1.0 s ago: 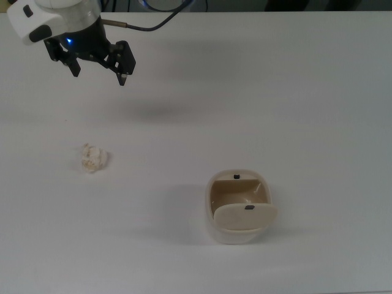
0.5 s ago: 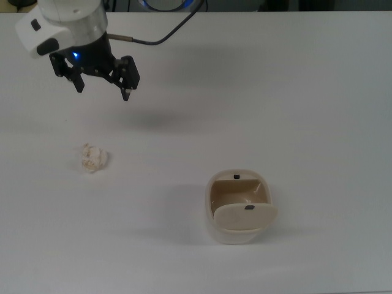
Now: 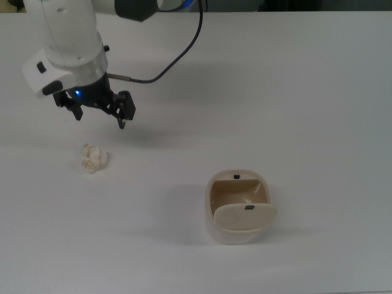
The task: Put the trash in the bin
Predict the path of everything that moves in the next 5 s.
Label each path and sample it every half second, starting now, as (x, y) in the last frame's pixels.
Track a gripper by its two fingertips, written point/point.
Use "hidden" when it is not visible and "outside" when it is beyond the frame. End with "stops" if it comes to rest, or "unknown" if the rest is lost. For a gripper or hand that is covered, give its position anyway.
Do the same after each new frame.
crumpled white paper: (94, 159) (94, 159) (94, 159) (94, 159) (93, 161) (92, 165) (122, 170) (177, 177) (221, 181) (230, 207) (238, 205)
gripper: (82, 117)/(122, 125) (73, 136)/(111, 145) (74, 150)/(111, 158) (77, 158)/(113, 166) (85, 162)/(107, 167) (89, 166)/(98, 168) (121, 171)/(130, 174) (171, 179)/(181, 182) (231, 185)/(240, 188) (217, 180)/(247, 191) (190, 156)/(229, 171)

